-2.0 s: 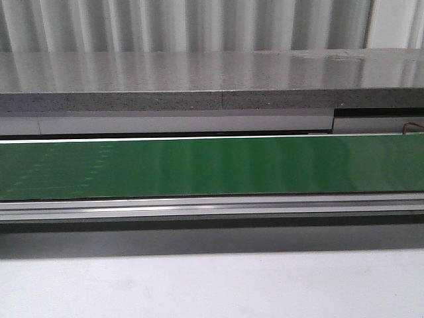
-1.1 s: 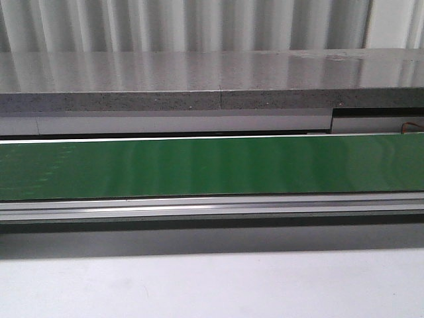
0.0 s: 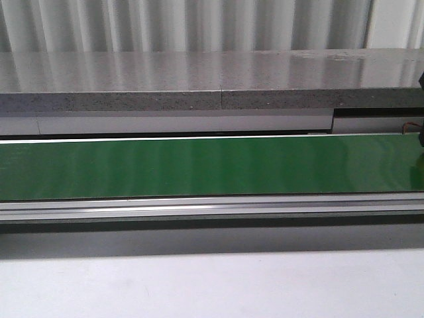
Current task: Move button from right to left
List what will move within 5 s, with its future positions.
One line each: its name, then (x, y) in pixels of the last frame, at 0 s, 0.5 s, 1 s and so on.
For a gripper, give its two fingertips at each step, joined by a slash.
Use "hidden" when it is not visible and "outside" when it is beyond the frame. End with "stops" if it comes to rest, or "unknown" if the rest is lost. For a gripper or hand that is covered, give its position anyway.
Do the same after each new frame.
push button with yellow cap and blue base: hidden (423, 150) (408, 151) (385, 151) (363, 152) (339, 153) (314, 153) (288, 154) (262, 154) (237, 155) (213, 156)

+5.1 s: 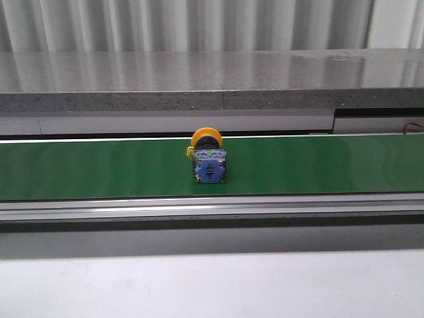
push button with yellow cap and blue base: (208, 156) (186, 156) (160, 157) (137, 157) (104, 121) hidden hidden hidden hidden hidden hidden
robot's left gripper: outside outside/(29, 56) (109, 125)/(166, 123) (119, 165)/(174, 167) (115, 171)/(142, 174) outside outside outside outside outside outside

